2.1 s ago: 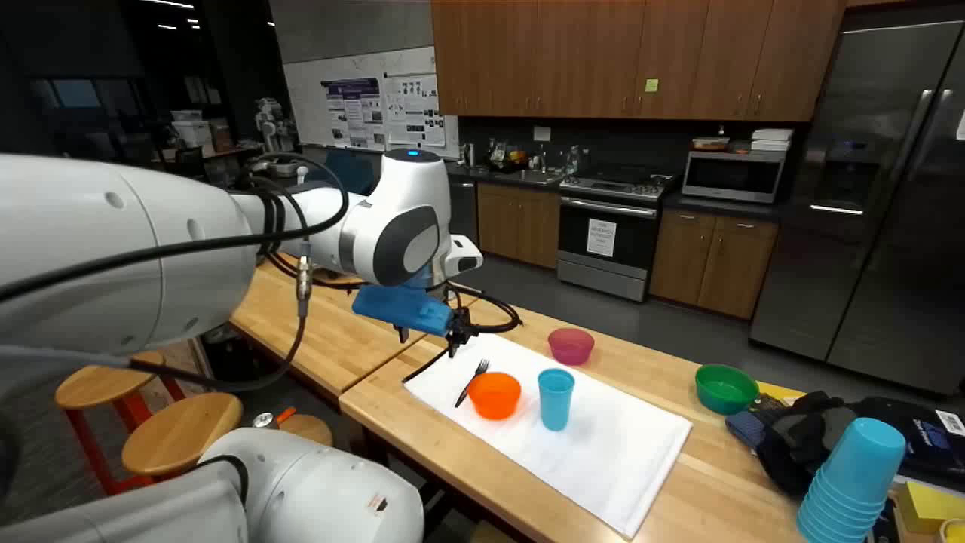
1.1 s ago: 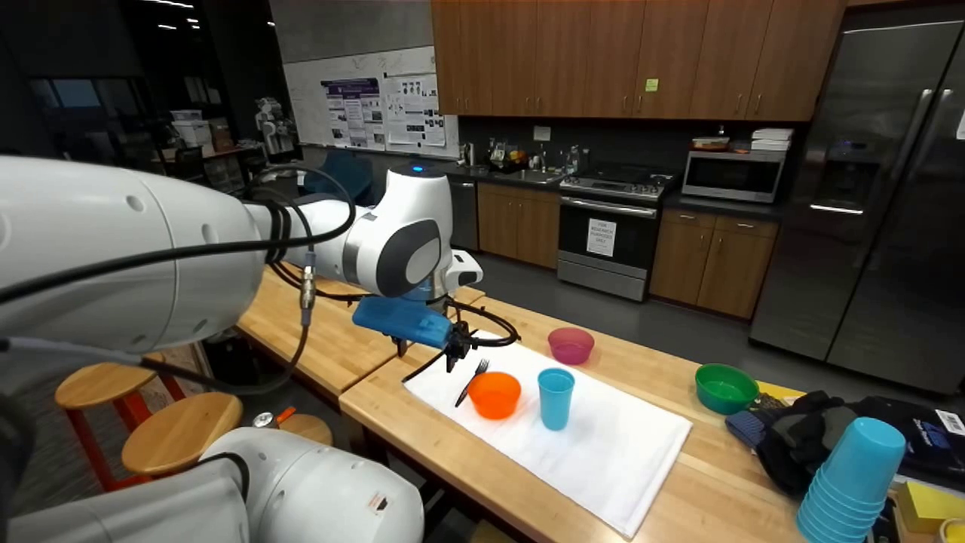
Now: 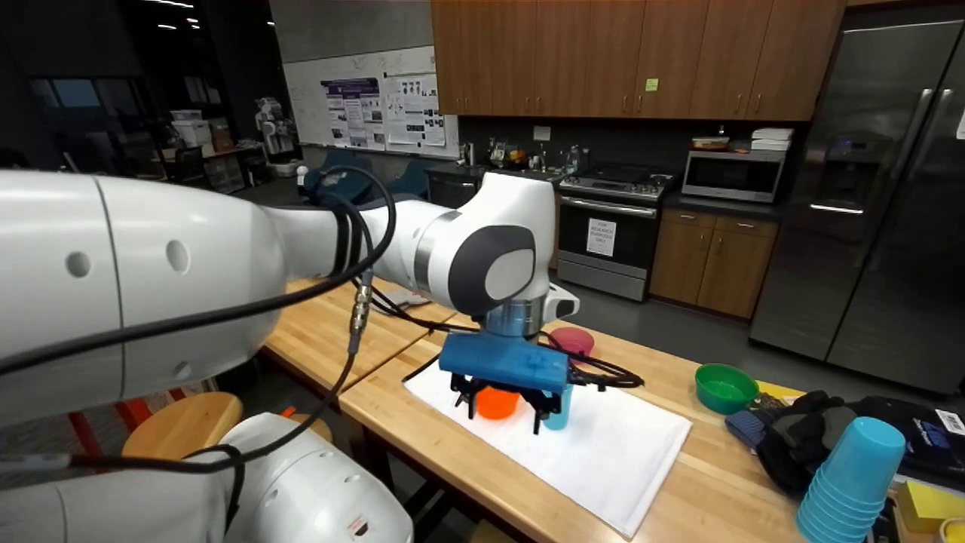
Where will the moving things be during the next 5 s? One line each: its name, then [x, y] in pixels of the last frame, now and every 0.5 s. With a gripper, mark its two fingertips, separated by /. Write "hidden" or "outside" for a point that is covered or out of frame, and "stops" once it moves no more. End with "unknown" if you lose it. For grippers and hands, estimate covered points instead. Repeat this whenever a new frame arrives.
gripper: [536, 431]/[478, 418] [629, 467]/[562, 462] [608, 453]/[551, 452] [592, 446]/[538, 446] [592, 446]/[538, 446] [597, 442]/[543, 442] [607, 430]/[555, 432] [580, 430]/[531, 426] [579, 430]/[531, 425] [589, 427]/[542, 424] [593, 430]/[547, 428]

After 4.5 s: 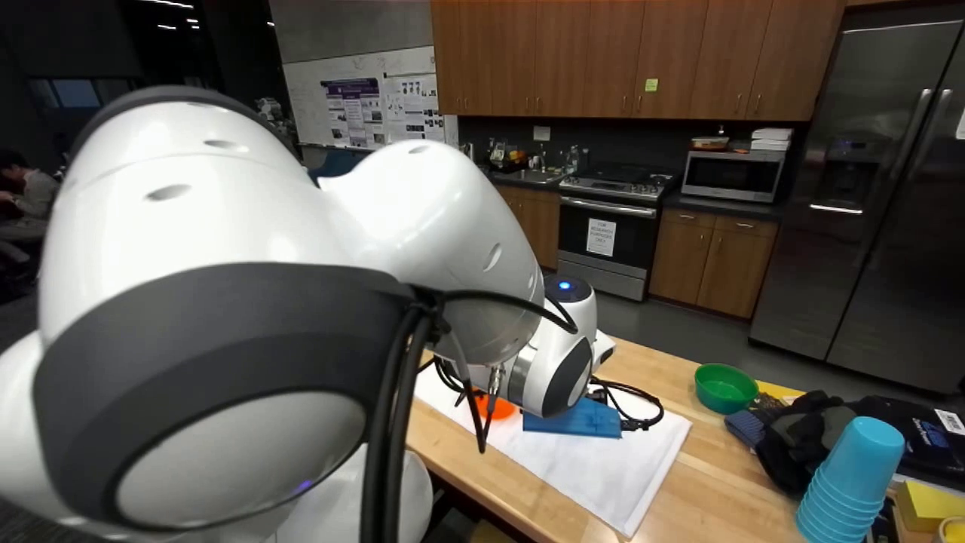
gripper: [589, 427]/[542, 424] [593, 430]/[547, 428] [588, 424]/[544, 426] [583, 412]/[540, 415] [584, 409]/[541, 412] [589, 406]/[546, 409] [579, 398]/[537, 403] [558, 385]/[519, 396] [555, 389]/[528, 398] [556, 391]/[533, 399] [574, 389]/[550, 395]

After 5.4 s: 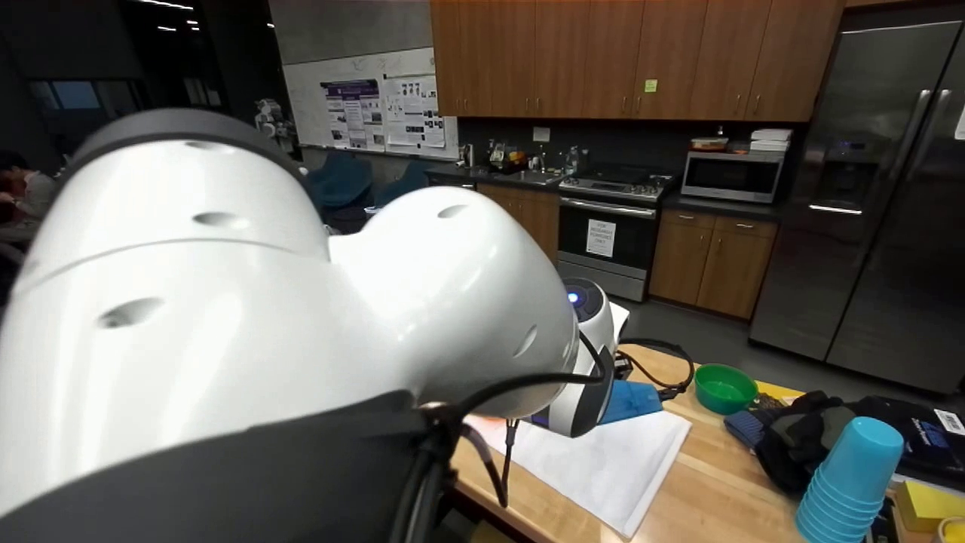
light blue plastic cup: hidden hidden hidden [589, 373] [577, 373] [565, 378] [558, 380] [560, 378] [560, 375] [553, 370] [548, 367]
gripper: [608, 386]/[581, 392] [613, 370]/[585, 381] [599, 354]/[574, 368] [600, 359]/[575, 374] [588, 357]/[564, 373] [574, 362]/[553, 378] [565, 364]/[545, 380] [565, 361]/[547, 378] [565, 356]/[549, 374] [559, 351]/[544, 369] [553, 348]/[539, 367]

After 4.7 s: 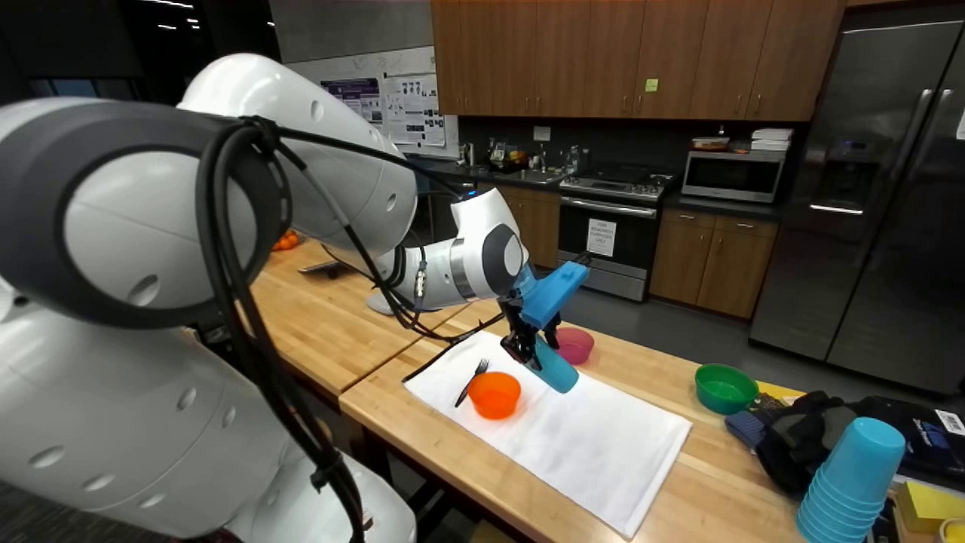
gripper: [555, 349]/[540, 368] [553, 349]/[539, 367] [547, 348]/[534, 366] [540, 343]/[529, 361] [537, 340]/[527, 358] [547, 343]/[538, 361] [545, 342]/[535, 360] [546, 346]/[535, 364] [537, 348]/[527, 365] [543, 346]/[535, 362] [553, 333]/[548, 347]

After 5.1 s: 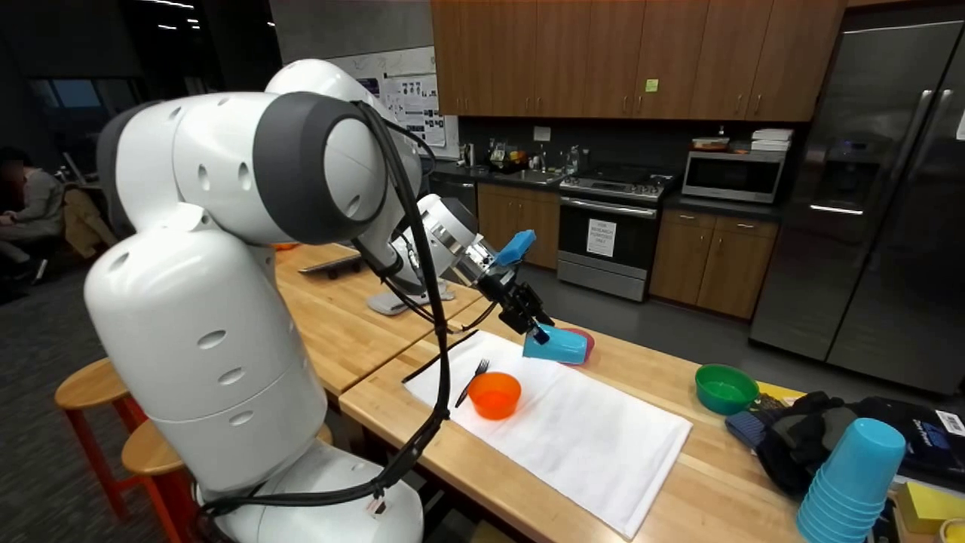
light blue plastic cup: [553, 345] [548, 328] [544, 317] [541, 307] [535, 312] [530, 320] [525, 329] [584, 388] stops
gripper: [553, 328]/[548, 340] [544, 312]/[542, 322] [549, 302]/[548, 310] [536, 292]/[535, 299] [530, 285]/[529, 289] [532, 286]/[532, 289] [525, 308]/[522, 318] [524, 305]/[519, 319] [525, 305]/[519, 319] [515, 283]/[504, 304] [522, 275]/[507, 301]

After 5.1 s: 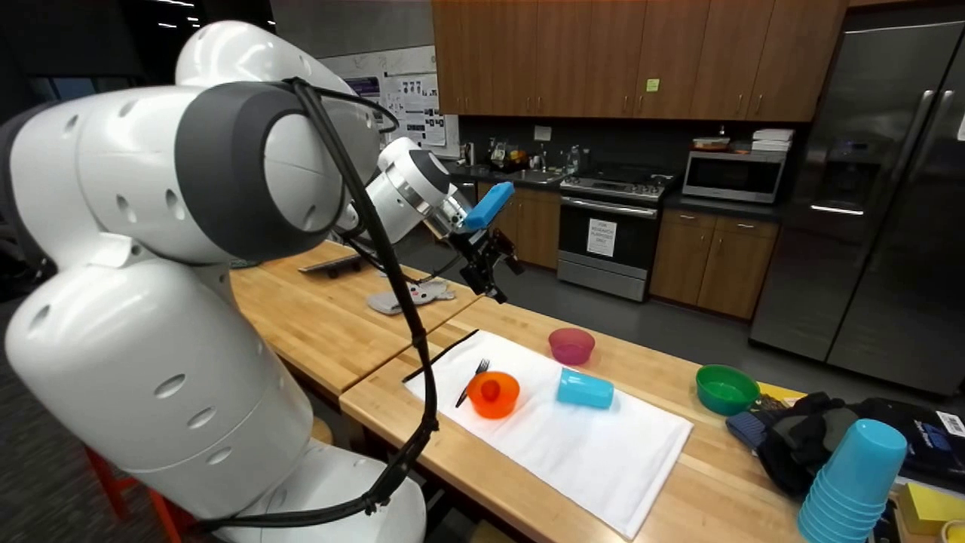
gripper: [521, 275]/[507, 301] [532, 284]/[516, 309] [538, 300]/[514, 323] [540, 310]/[507, 332] [540, 312]/[507, 334] [545, 321]/[512, 343] [567, 347]/[530, 367] [567, 343]/[531, 362] [566, 351]/[532, 369] [573, 360]/[540, 377] [575, 358]/[544, 377]

